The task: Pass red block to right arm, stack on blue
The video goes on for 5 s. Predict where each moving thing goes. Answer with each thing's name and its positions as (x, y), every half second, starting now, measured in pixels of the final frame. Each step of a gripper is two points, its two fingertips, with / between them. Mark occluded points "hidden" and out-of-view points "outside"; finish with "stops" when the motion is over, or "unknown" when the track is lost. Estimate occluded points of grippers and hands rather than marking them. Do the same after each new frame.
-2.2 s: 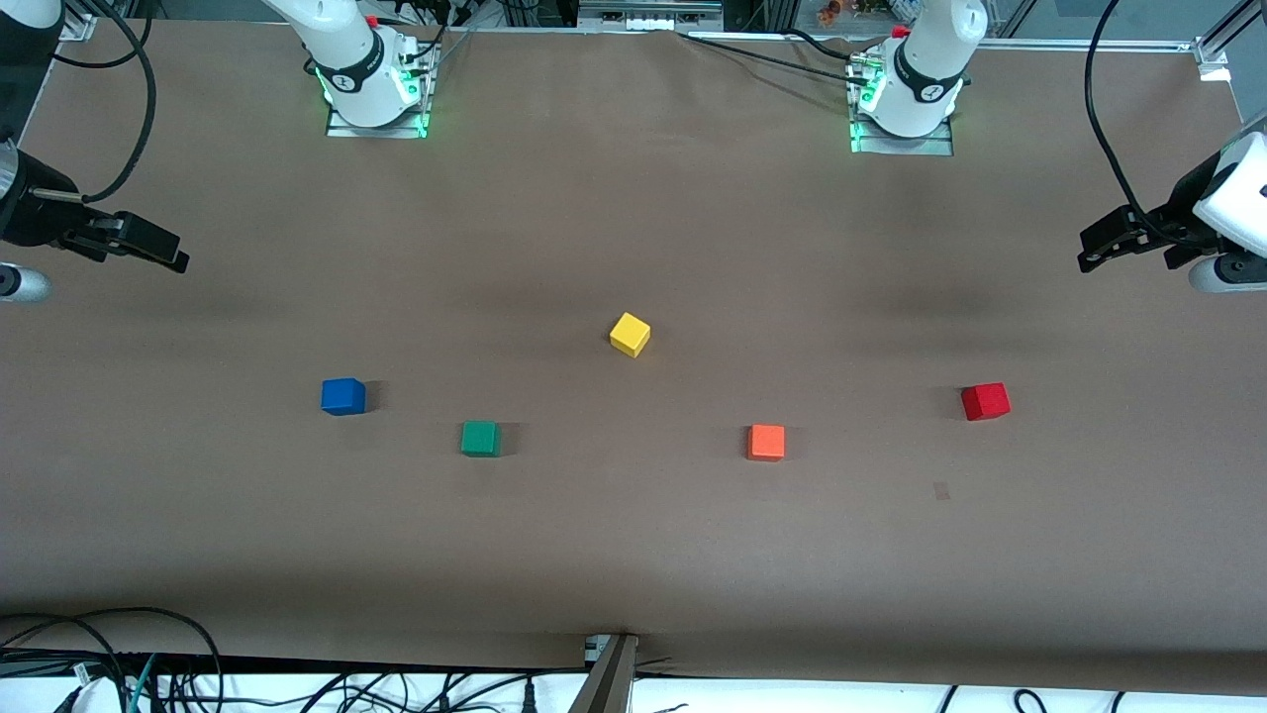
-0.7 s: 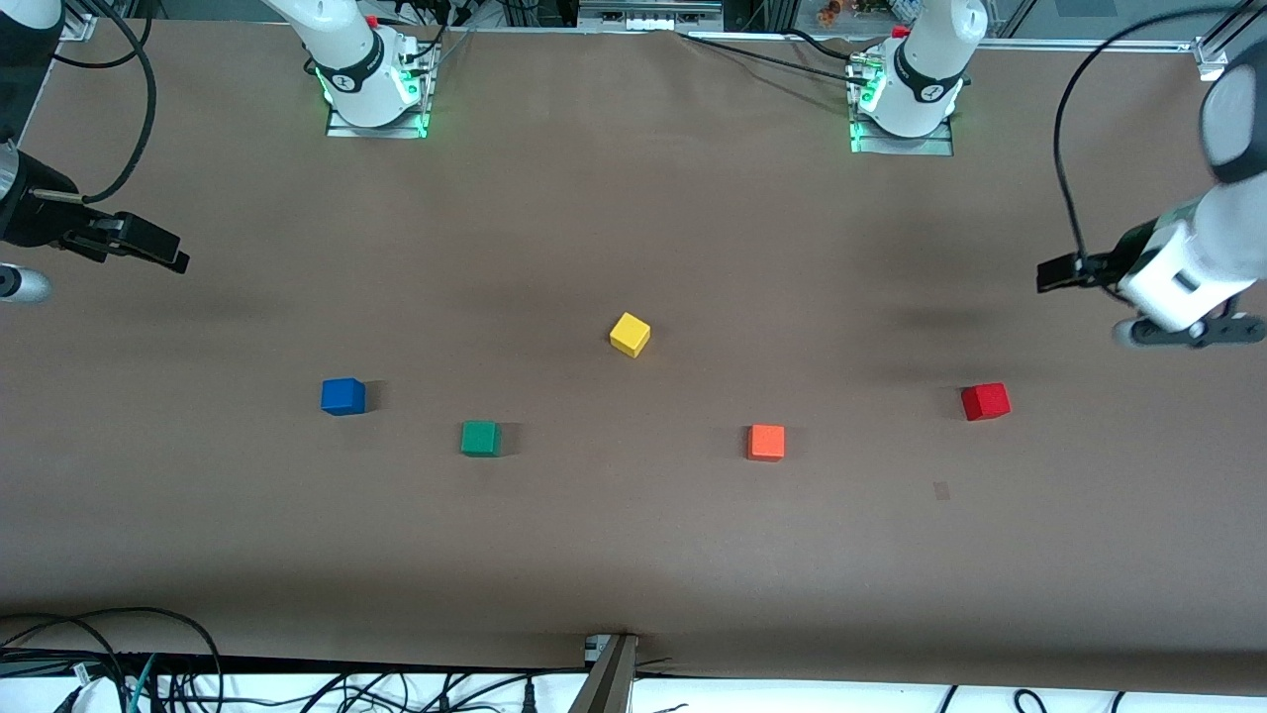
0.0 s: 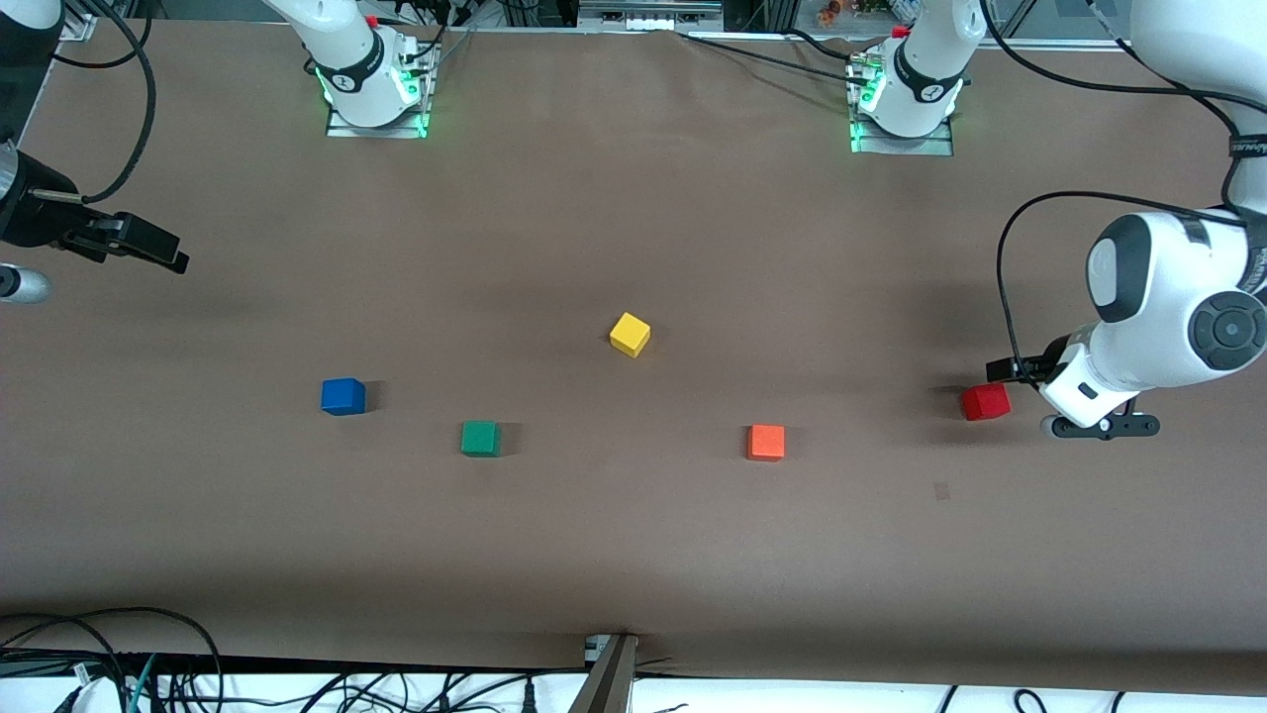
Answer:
red block: (986, 402) (986, 402) (986, 402) (986, 401) (957, 401) (880, 404) (788, 411) (711, 392) (635, 372) (580, 350) (541, 328)
robot's left gripper: (991, 378)/(1051, 376) (977, 405)/(1032, 402) (960, 407)/(1012, 406) (962, 406)/(993, 405) (960, 403)/(995, 407) (857, 388)/(886, 408) (767, 398)/(785, 432) (665, 373)/(675, 412) (610, 356)/(615, 397) (569, 336)/(574, 379) (516, 306)/(523, 349)
robot's right gripper: (107, 256)/(180, 266) (107, 256)/(180, 266) (99, 268)/(173, 278) (106, 276)/(180, 286) (127, 277)/(199, 285) (128, 239)/(201, 237) (248, 237)/(291, 217) (319, 257)/(324, 239) (356, 285)/(337, 273) (387, 313)/(359, 305) (438, 343)/(409, 342)

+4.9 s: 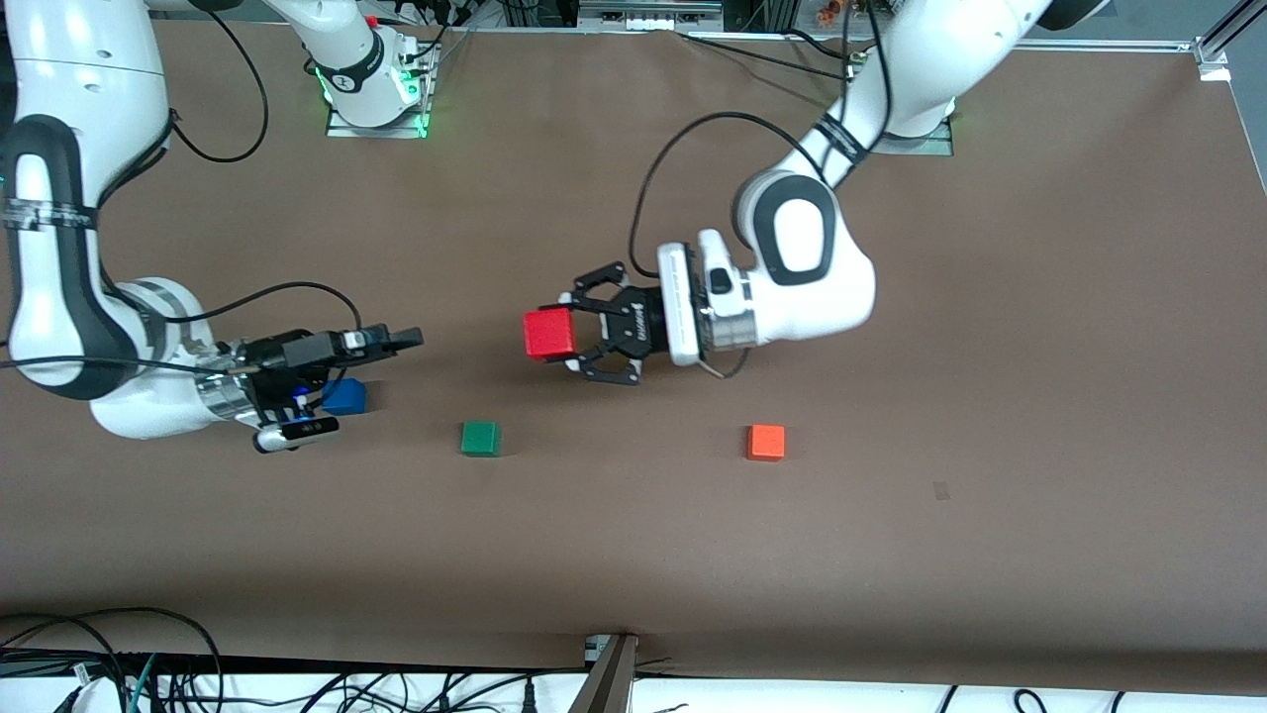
red block: (550, 333) (513, 312) (514, 315) (511, 313) (507, 317) (500, 326) (495, 330) (494, 331) (490, 333) (459, 341) (395, 352)
robot's left gripper: (535, 316)/(540, 360) (497, 293)/(505, 335) (500, 297)/(508, 339) (496, 296)/(505, 339) (493, 300)/(502, 344) (486, 309)/(495, 352) (481, 315)/(490, 359) (479, 314)/(488, 357) (478, 315)/(487, 358) (490, 307)/(507, 380) (525, 327)/(544, 404)
robot's right gripper: (423, 334)/(393, 331) (489, 365)/(465, 366) (500, 366)/(479, 368) (500, 348)/(482, 349) (491, 336)/(474, 338) (490, 333)/(473, 336) (491, 336)/(476, 338) (497, 337)/(485, 339) (498, 339)/(488, 340) (479, 347)/(467, 349) (393, 359)/(393, 359)

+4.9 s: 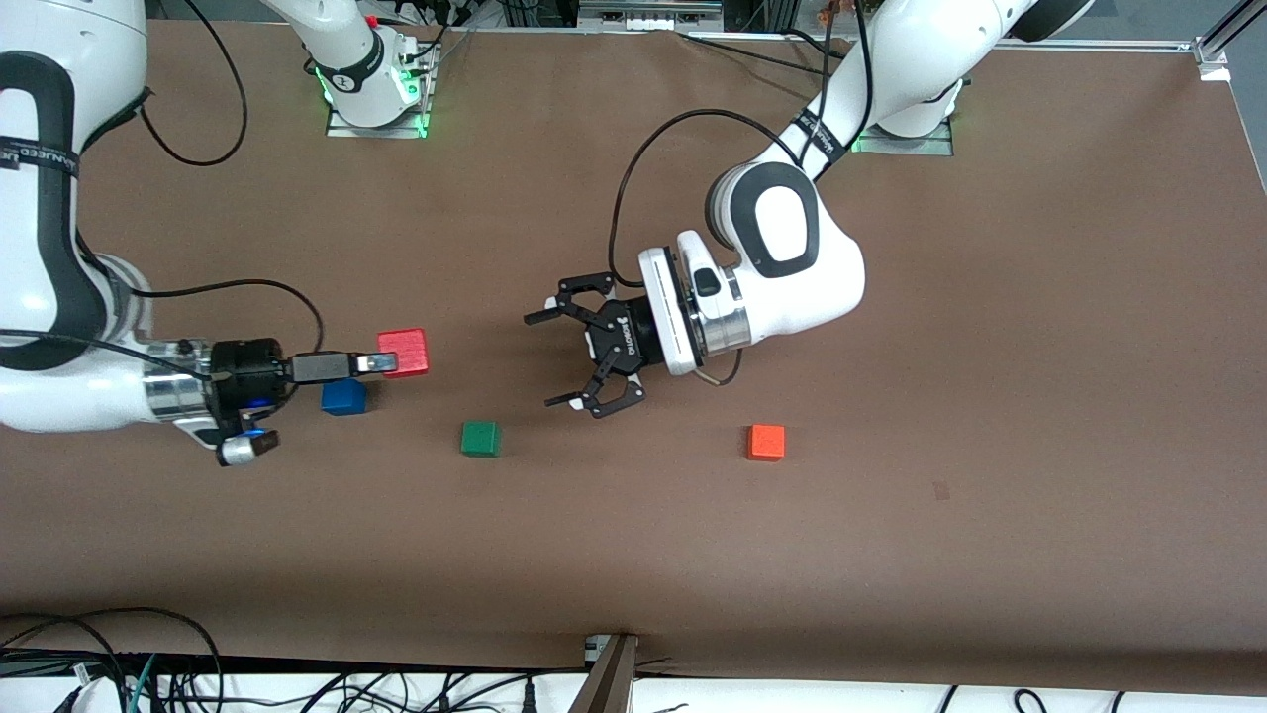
red block: (404, 353) (327, 354) (312, 385) (344, 395) (337, 393) stops
robot's left gripper: (521, 325)/(540, 402) (559, 337)/(576, 418) (610, 306)/(615, 389) (669, 262)/(672, 341) (743, 263)/(760, 333) (812, 288)/(868, 335) (919, 297)/(996, 319) (1096, 273)/(1184, 273) (1066, 264)/(1147, 259) (1061, 263)/(1141, 260) (1063, 253)/(1144, 253)
robot's right gripper: (404, 359)/(402, 359) (307, 362)/(326, 361) (292, 393)/(323, 392) (329, 401)/(360, 400) (314, 397)/(346, 395) (308, 394)/(340, 392) (308, 398)/(340, 396) (308, 399)/(340, 398) (309, 398)/(341, 398) (294, 397)/(347, 398) (253, 405)/(311, 406)

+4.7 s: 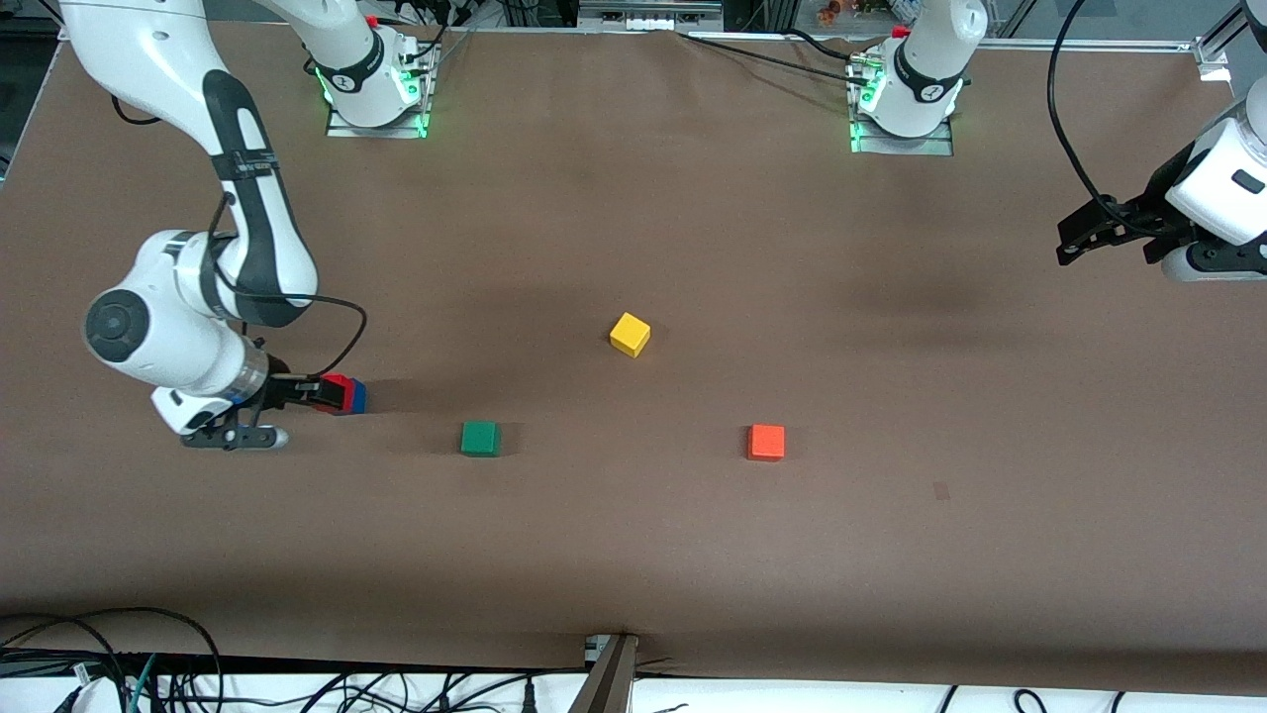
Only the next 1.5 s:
robot's right gripper: (281, 405)/(336, 406) (236, 386)/(295, 387) (139, 274)/(208, 274) (134, 227)/(210, 226)

